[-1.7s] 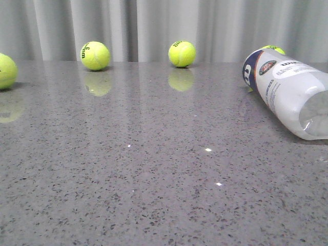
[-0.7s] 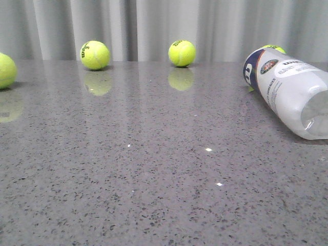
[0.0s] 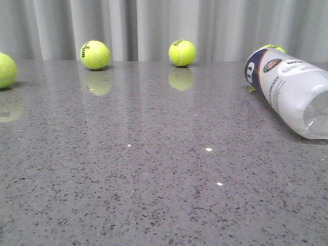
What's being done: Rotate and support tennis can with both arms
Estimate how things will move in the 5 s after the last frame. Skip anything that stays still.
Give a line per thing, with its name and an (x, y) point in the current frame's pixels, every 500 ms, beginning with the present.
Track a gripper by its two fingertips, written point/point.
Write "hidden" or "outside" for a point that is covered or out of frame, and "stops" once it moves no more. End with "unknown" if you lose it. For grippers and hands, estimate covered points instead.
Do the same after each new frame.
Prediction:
white and blue tennis can: (293, 92) (292, 92) (295, 91) (291, 77) (247, 47) (181, 53) (154, 84) (151, 86) stops
robot's right gripper: outside outside (286, 54)/outside (277, 77)/(315, 82) (230, 11)/(256, 12) (183, 53)/(183, 39) (165, 89)/(156, 72) (166, 82)/(158, 62) outside outside outside

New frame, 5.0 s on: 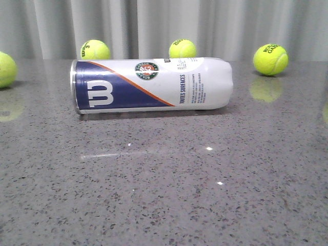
white and blue tennis can: (151, 86) (151, 86) (151, 86) (151, 86) (151, 86) (151, 86) (160, 79) (164, 56) (139, 11) (114, 9) (107, 28)
robot's left gripper: outside outside outside outside outside (52, 63)/(79, 38) (88, 76)/(103, 58) (108, 36)/(110, 33) outside outside outside

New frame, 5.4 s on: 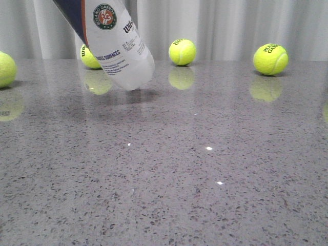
white and blue tennis can: (103, 28) (117, 32) (130, 37) (144, 41) (155, 41) (150, 41) (154, 41) stops

